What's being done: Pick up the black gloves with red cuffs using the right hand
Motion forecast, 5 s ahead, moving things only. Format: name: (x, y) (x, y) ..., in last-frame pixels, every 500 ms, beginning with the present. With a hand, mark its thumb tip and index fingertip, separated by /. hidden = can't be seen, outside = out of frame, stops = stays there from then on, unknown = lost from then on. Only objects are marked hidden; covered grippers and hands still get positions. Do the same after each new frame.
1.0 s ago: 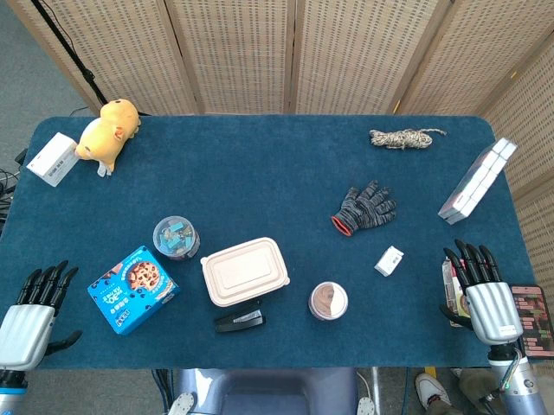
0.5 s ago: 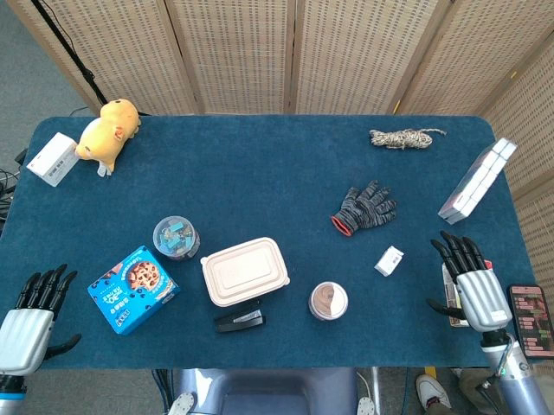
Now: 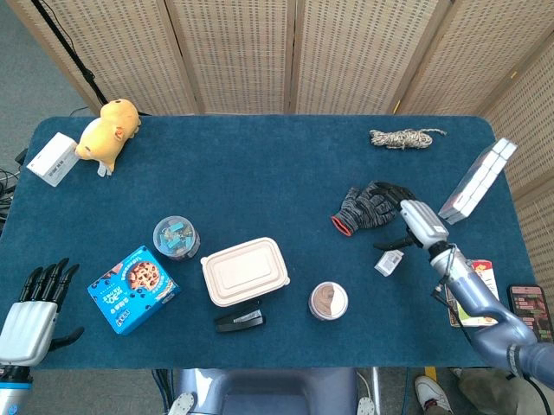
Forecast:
black knit gloves with red cuffs: (365, 209) (365, 209) (365, 209) (369, 211) (372, 215) (372, 218) (372, 218) (371, 219) (368, 222) (354, 222) (323, 223)
left robot hand: (84, 328)/(79, 265) (82, 323)/(76, 260) (82, 322)/(75, 259) (83, 323)/(77, 260) (86, 325)/(81, 262) (85, 325)/(82, 262) (84, 325)/(81, 261) (86, 324)/(82, 262) (91, 323)/(91, 260) (122, 307)/(139, 250) (164, 296)/(202, 247)
right robot hand: (374, 246)/(370, 191) (363, 217)/(354, 179) (355, 216)/(342, 184) (370, 219)/(361, 192) (383, 225)/(370, 192) (378, 237)/(361, 192) (374, 240)/(359, 192) (373, 235)/(364, 200) (373, 234)/(363, 205) (366, 237)/(350, 204) (336, 237)/(317, 202)

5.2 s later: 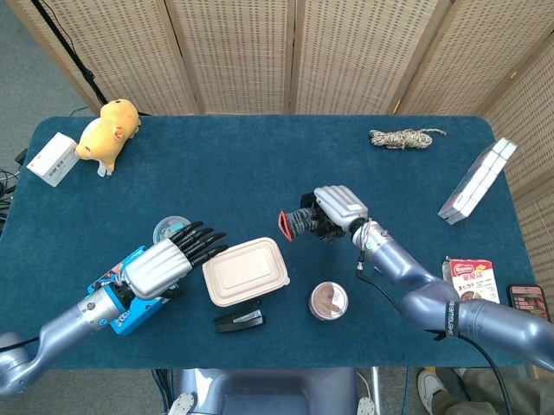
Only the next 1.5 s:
black knit gloves with red cuffs: (309, 223) (303, 230) (296, 236) (290, 243)
left robot hand: (182, 292)/(228, 246) (199, 291)/(242, 248) (216, 290)/(257, 249) (234, 290)/(272, 251)
right robot hand: (321, 236)/(303, 201) (313, 242)/(295, 207) (305, 248)/(288, 214) (297, 253)/(280, 220)

